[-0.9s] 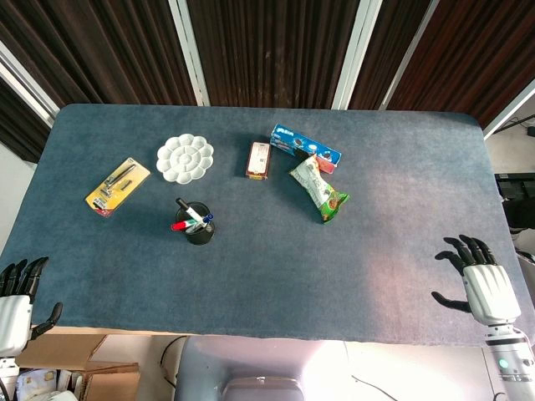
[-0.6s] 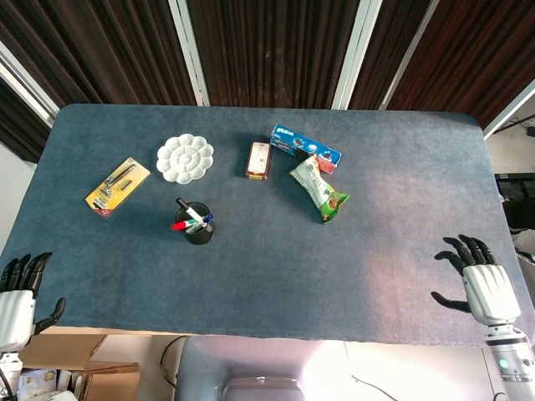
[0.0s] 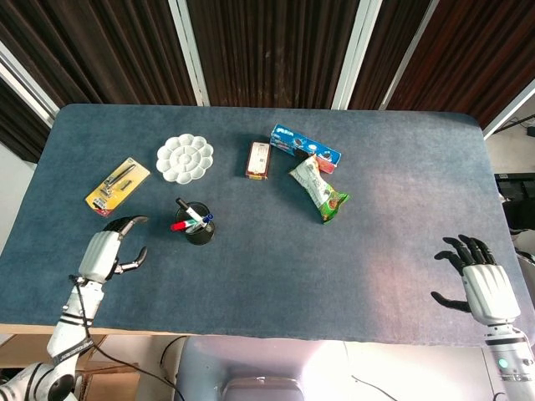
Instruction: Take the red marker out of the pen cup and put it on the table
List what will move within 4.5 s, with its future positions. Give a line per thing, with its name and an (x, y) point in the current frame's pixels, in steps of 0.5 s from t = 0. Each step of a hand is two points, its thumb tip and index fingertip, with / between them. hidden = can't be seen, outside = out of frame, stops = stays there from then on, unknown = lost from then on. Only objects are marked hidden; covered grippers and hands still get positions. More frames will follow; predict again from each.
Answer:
red-capped marker: (188, 224) (188, 224) (188, 224) (188, 223) (186, 222) (179, 223) (205, 228) (240, 231) (241, 243) (240, 246)
left robot hand: (145, 247)/(149, 219) (177, 231)/(178, 215) (180, 230)/(181, 218) (181, 230)/(177, 222) (179, 231)/(176, 222) (175, 235)/(170, 226) (199, 244)/(194, 233) (238, 243)/(239, 231) (238, 244)/(243, 207) (130, 248)/(123, 203)

